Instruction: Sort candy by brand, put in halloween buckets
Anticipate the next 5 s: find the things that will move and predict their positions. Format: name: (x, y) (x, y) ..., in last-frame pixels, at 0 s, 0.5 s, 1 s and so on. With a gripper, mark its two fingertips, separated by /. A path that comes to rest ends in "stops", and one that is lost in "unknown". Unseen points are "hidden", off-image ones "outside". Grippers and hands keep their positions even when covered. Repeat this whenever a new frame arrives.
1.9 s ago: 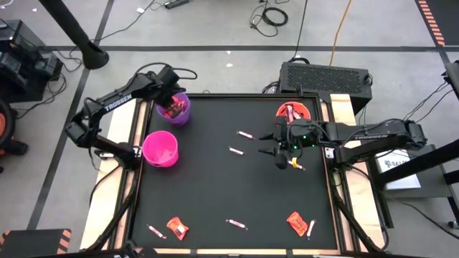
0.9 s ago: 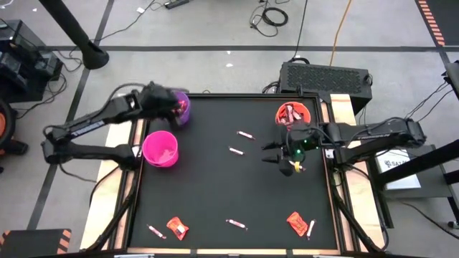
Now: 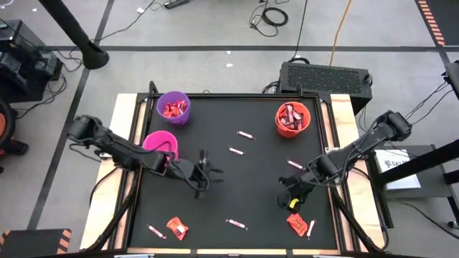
red candy packet: (297, 224) (297, 224) hidden hidden hidden (256, 190) (239, 173) (239, 169) (239, 167) stops
left gripper: (224, 171)/(223, 181) (229, 171)/(228, 179) (229, 171)/(228, 179) (229, 171)/(229, 180) (229, 175)/(228, 184) (230, 180)/(228, 189) (233, 170)/(232, 179) (235, 170)/(234, 178) (236, 168)/(235, 175) (237, 167)/(236, 171) (237, 167)/(237, 170)
right gripper: (280, 193)/(282, 204) (283, 218)/(290, 226) (286, 220)/(293, 227) (290, 222)/(295, 227) (286, 220)/(289, 223) (259, 195)/(258, 198) (243, 176)/(242, 179) (242, 171)/(241, 174) (242, 169)/(241, 172) stops

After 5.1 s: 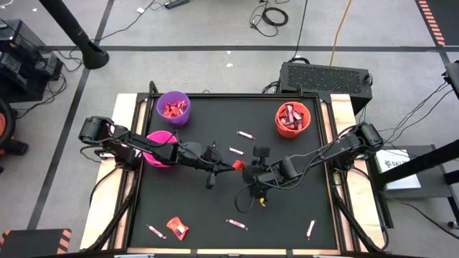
red candy packet: (238, 166) (214, 142) (190, 118) (179, 106) (177, 103) (179, 107) stops
left gripper: (237, 168)/(237, 170) (213, 144)/(213, 146) (189, 119)/(189, 122) (178, 106)/(178, 109) (176, 102)/(176, 106) (179, 104)/(177, 110) (182, 102)/(179, 113) (214, 129)/(216, 137) (224, 166)/(221, 175) (211, 192)/(204, 202) (191, 216)/(182, 225)
right gripper: (242, 166)/(240, 174) (242, 166)/(241, 176) (242, 167)/(241, 178) (246, 156)/(245, 168) (249, 150)/(248, 163) (249, 160)/(249, 173) (252, 161)/(252, 173) (250, 161)/(251, 173) (251, 161)/(253, 173) (252, 168)/(253, 180) (252, 176)/(253, 189)

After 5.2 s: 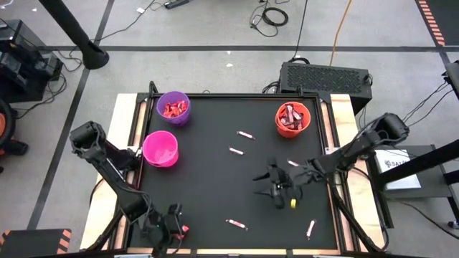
red candy packet with white label: (177, 228) (177, 228) (177, 228) (183, 220) (191, 206) hidden (176, 106) hidden hidden hidden (176, 108)
left gripper: (184, 226)/(173, 234) (183, 225)/(174, 234) (182, 225)/(174, 234) (184, 219)/(181, 223) (190, 206)/(188, 209) (185, 128)/(183, 131) (178, 106)/(175, 110) (184, 109)/(180, 114) (192, 114)/(189, 122) (204, 132)/(201, 142) (227, 191)/(222, 201)
right gripper: (252, 179)/(253, 192) (247, 187)/(249, 200) (242, 194)/(245, 208) (242, 195)/(245, 208) (242, 195)/(245, 209) (242, 193)/(244, 206) (241, 191)/(244, 205) (241, 192)/(244, 206) (242, 194)/(244, 208) (244, 199)/(247, 213) (252, 212)/(256, 226)

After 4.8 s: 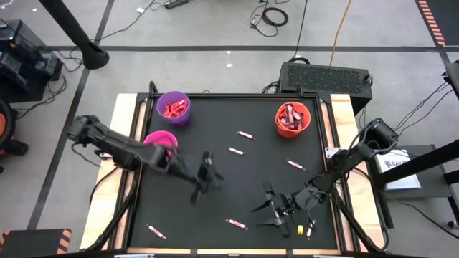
pink and white candy roll: (237, 224) (237, 224) (237, 224) (237, 224) (218, 203) (189, 172) (163, 148) hidden hidden hidden (170, 151)
left gripper: (224, 178)/(219, 189) (235, 215)/(228, 225) (238, 218)/(233, 229) (237, 221)/(234, 227) (217, 201)/(216, 205) (188, 170)/(188, 174) (160, 148)/(161, 152) (164, 148)/(161, 158) (196, 166)/(191, 178) (217, 156)/(212, 167) (237, 146)/(233, 156)
right gripper: (251, 211)/(255, 225) (253, 214)/(258, 228) (253, 214)/(258, 228) (253, 214)/(258, 228) (253, 214)/(258, 227) (253, 213)/(257, 226) (252, 211)/(256, 224) (251, 210)/(255, 224) (250, 209)/(255, 223) (252, 208)/(259, 221) (253, 206)/(263, 219)

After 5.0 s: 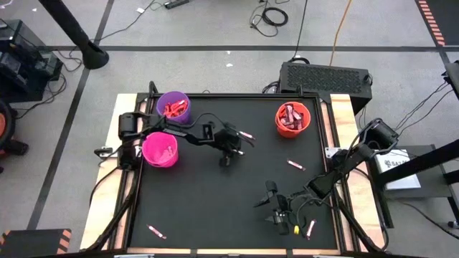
pink and white candy roll: (236, 150) hidden (232, 153) (232, 153) (232, 153) (231, 153) (226, 159) (211, 175) (194, 171) hidden hidden
left gripper: (239, 145)/(235, 156) (238, 148)/(235, 154) (233, 148)/(231, 154) (225, 147)/(223, 155) (230, 149)/(228, 158) (232, 150)/(230, 157) (226, 157)/(225, 161) (211, 172)/(210, 176) (183, 163)/(181, 167) (163, 152)/(161, 158) (170, 151)/(167, 161)
right gripper: (253, 206)/(263, 219) (252, 204)/(259, 216) (252, 203)/(255, 216) (251, 202)/(253, 215) (250, 201)/(254, 215) (250, 200)/(255, 214) (251, 200)/(252, 213) (252, 202)/(252, 215) (252, 204)/(253, 216) (259, 206)/(261, 218) (275, 215)/(279, 226)

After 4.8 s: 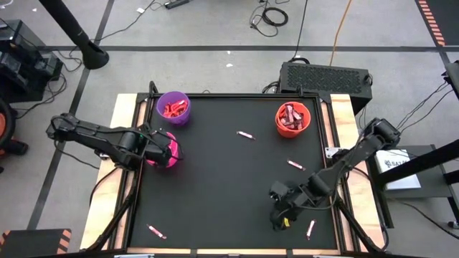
pink and white candy roll: (311, 229) hidden hidden hidden hidden (283, 223) (254, 227) (249, 221) (246, 217) (245, 217) (227, 203)
left gripper: (165, 150)/(162, 159) (181, 153)/(177, 166) (204, 169)/(203, 182) (207, 183)/(203, 195) (207, 192)/(201, 205) (220, 213)/(212, 226) (241, 218)/(240, 230) (248, 216)/(246, 228) (250, 216)/(248, 225) (247, 217)/(246, 220) (229, 201)/(227, 205)
right gripper: (271, 212)/(274, 223) (284, 220)/(290, 232) (298, 227)/(308, 234) (304, 226)/(313, 231) (308, 228)/(311, 230) (284, 225)/(286, 228) (258, 230)/(257, 232) (254, 224)/(252, 227) (250, 220)/(249, 223) (249, 216)/(247, 225) (250, 216)/(248, 229)

